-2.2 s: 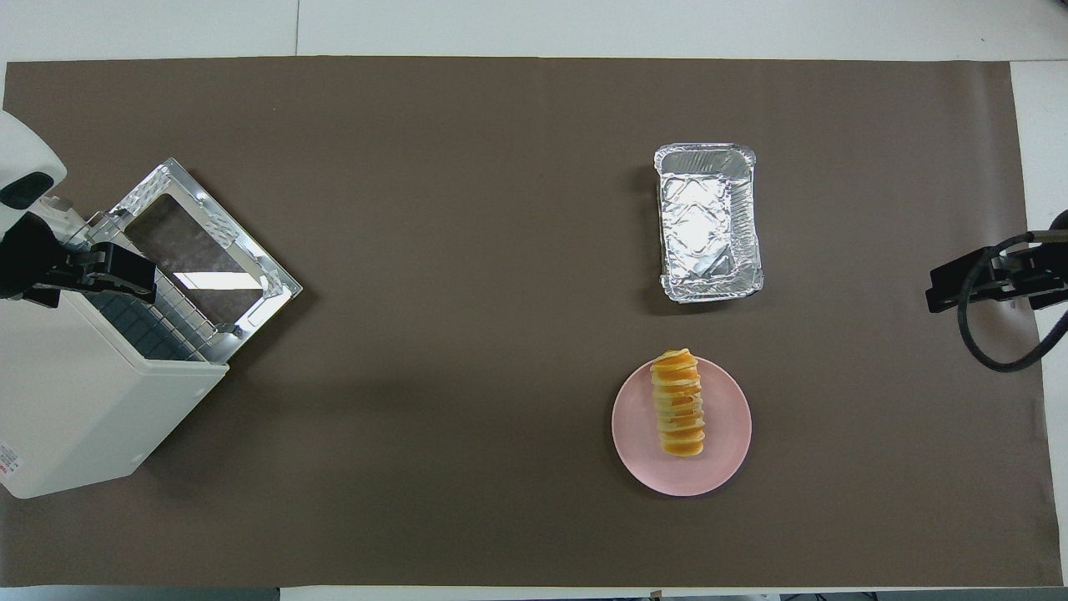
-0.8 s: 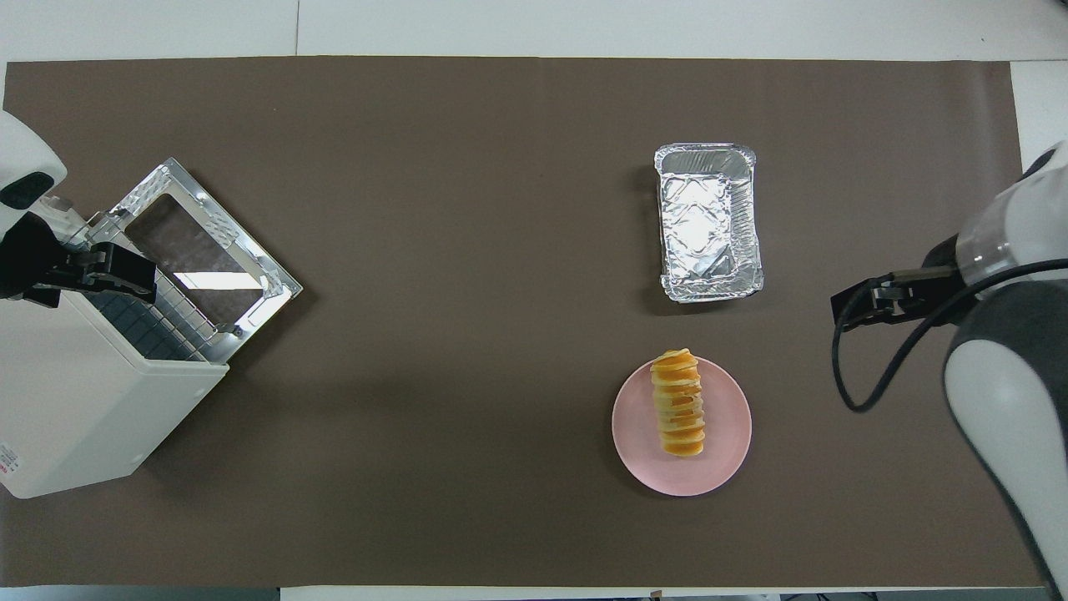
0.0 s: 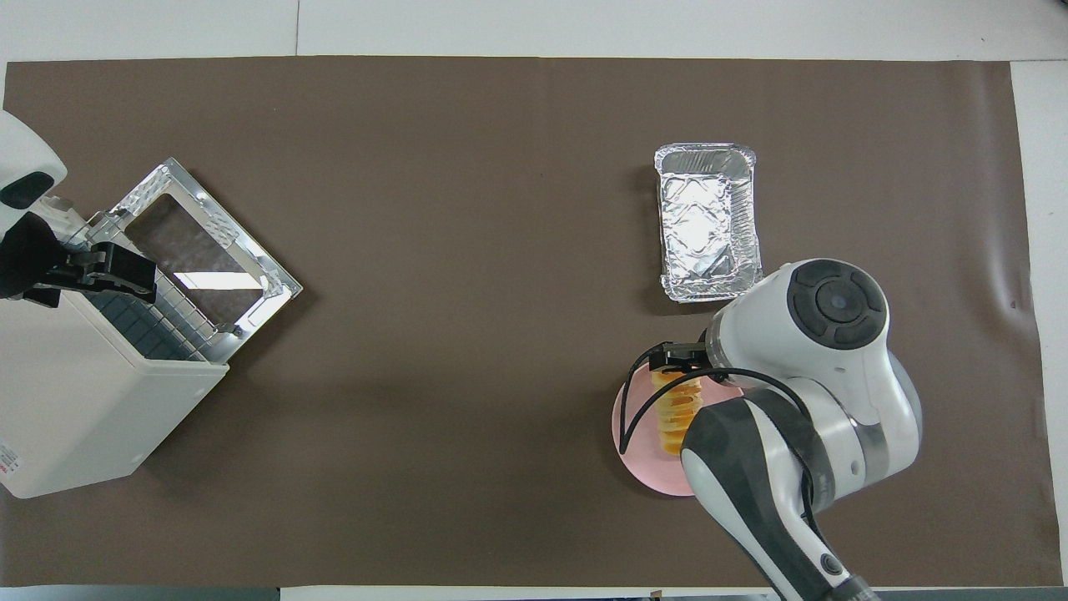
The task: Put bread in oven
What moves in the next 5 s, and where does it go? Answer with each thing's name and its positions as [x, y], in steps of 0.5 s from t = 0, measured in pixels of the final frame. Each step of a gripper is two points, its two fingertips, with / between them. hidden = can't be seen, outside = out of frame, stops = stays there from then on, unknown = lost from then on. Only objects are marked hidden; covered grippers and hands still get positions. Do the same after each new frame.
ridged golden bread roll: [678, 402] [678, 402] [677, 402] [676, 395] [687, 346] [732, 261] [727, 242] [725, 225] [727, 215] [711, 214] [690, 214]
robot's right gripper: [734, 367]/[668, 365] [705, 393]/[645, 393] [696, 397]/[653, 397] [678, 393]/[668, 393] [694, 328]/[685, 328] [738, 253]/[729, 253] [728, 239]/[720, 239] [729, 223]/[721, 223] [727, 213]/[720, 213] [711, 205]/[704, 205] [721, 207]/[680, 209]

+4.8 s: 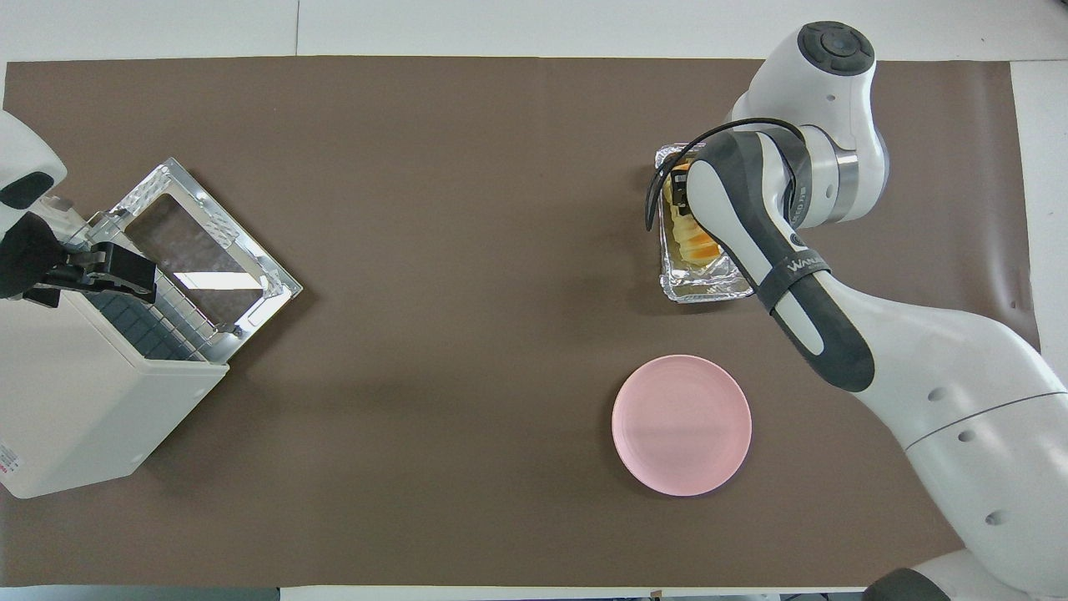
ridged golden bread roll: [691, 214] [689, 214] [689, 214] [689, 214] [689, 214] [681, 213] [651, 209] [511, 219] [433, 253] [430, 267] [434, 269]
aluminium foil tray: [708, 222] [706, 222] [706, 222] [706, 222] [706, 222] [696, 220] [663, 215] [516, 225] [435, 263] [435, 279] [439, 277]
robot's right gripper: [712, 207]/[684, 208] [758, 203]/[697, 204] [790, 203]/[729, 204] [775, 219]/[726, 220] [746, 220]/[743, 220] [747, 213]/[747, 213] [702, 205]/[701, 205] [548, 232]/[547, 231] [480, 262]/[479, 262] [482, 278]/[481, 277] [497, 278]/[472, 277]

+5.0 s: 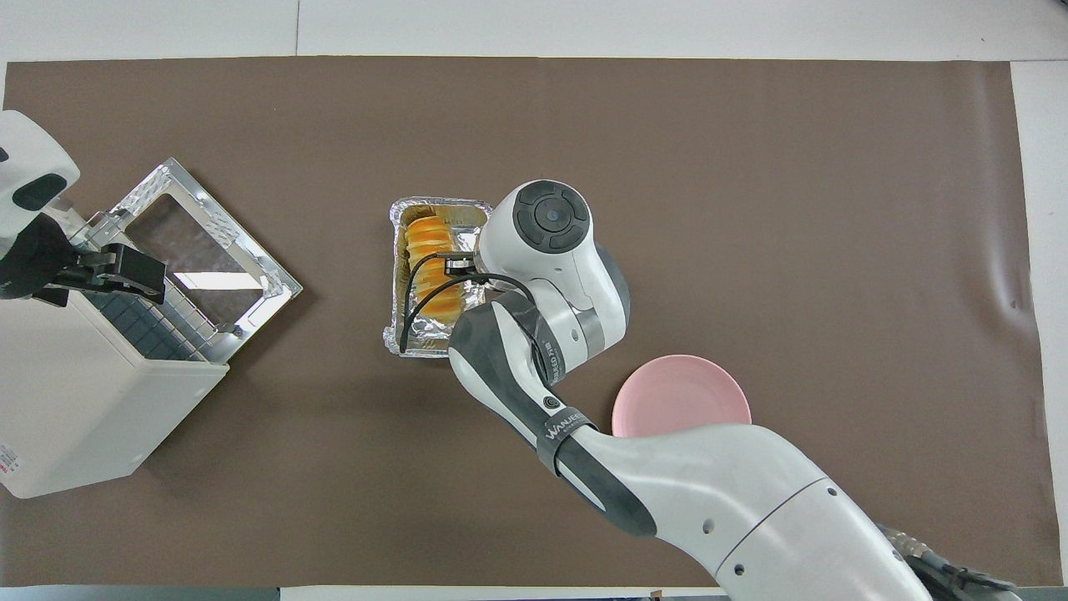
ridged golden bread roll: [434, 269] [434, 269] [434, 269] [434, 269] [434, 269] [434, 269] [420, 270] [304, 231] [195, 235] [117, 270] [107, 291]
aluminium foil tray: [439, 277] [439, 277] [439, 277] [439, 277] [439, 277] [438, 277] [421, 280] [303, 243] [193, 243] [117, 277] [105, 293]
robot's left gripper: [155, 292]/[63, 295] [217, 267]/[134, 270] [404, 227]/[333, 235] [490, 237]/[427, 239] [503, 265]/[443, 266] [497, 276]/[468, 279] [456, 264]/[455, 264] [340, 203]/[339, 204] [203, 205]/[201, 206] [164, 233]/[163, 234] [143, 263]/[142, 264]
robot's right gripper: [496, 278]/[473, 277] [524, 253]/[460, 245] [731, 166]/[657, 160] [950, 174]/[870, 183] [1031, 248]/[942, 265] [1039, 277]/[949, 293] [1039, 270]/[949, 287] [1035, 268]/[945, 285] stops

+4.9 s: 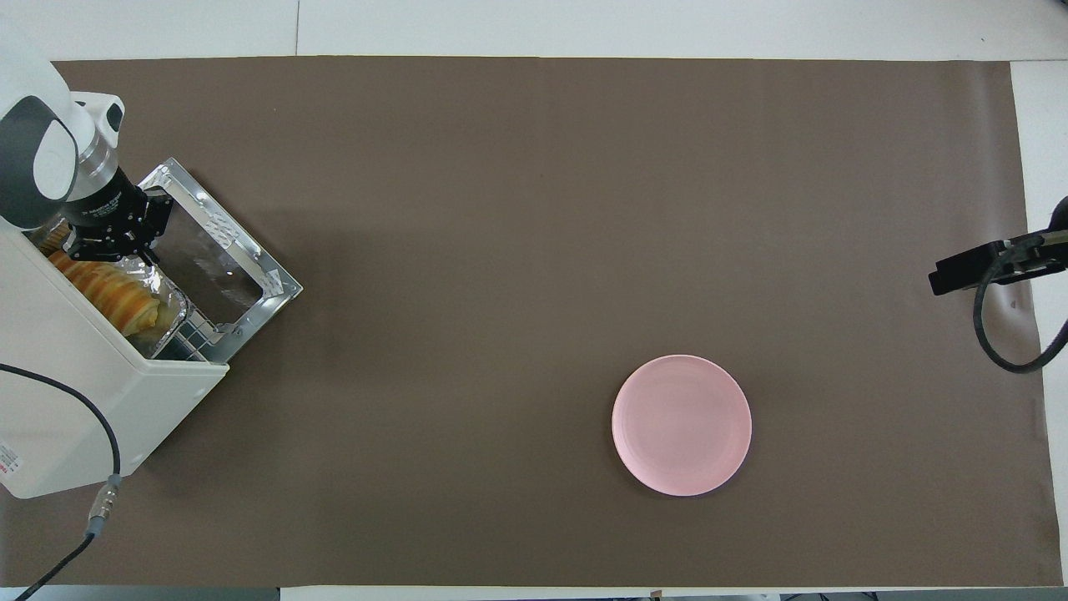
robot's left gripper: [147, 258]/[145, 259] [146, 272]/[145, 273] [154, 264]/[129, 279] [170, 221]/[101, 253] [141, 214]/[54, 237] [126, 266]/[38, 280] [130, 287]/[43, 299] [139, 307]/[52, 317] [143, 303]/[57, 313] [151, 297]/[64, 302] [153, 286]/[66, 289]

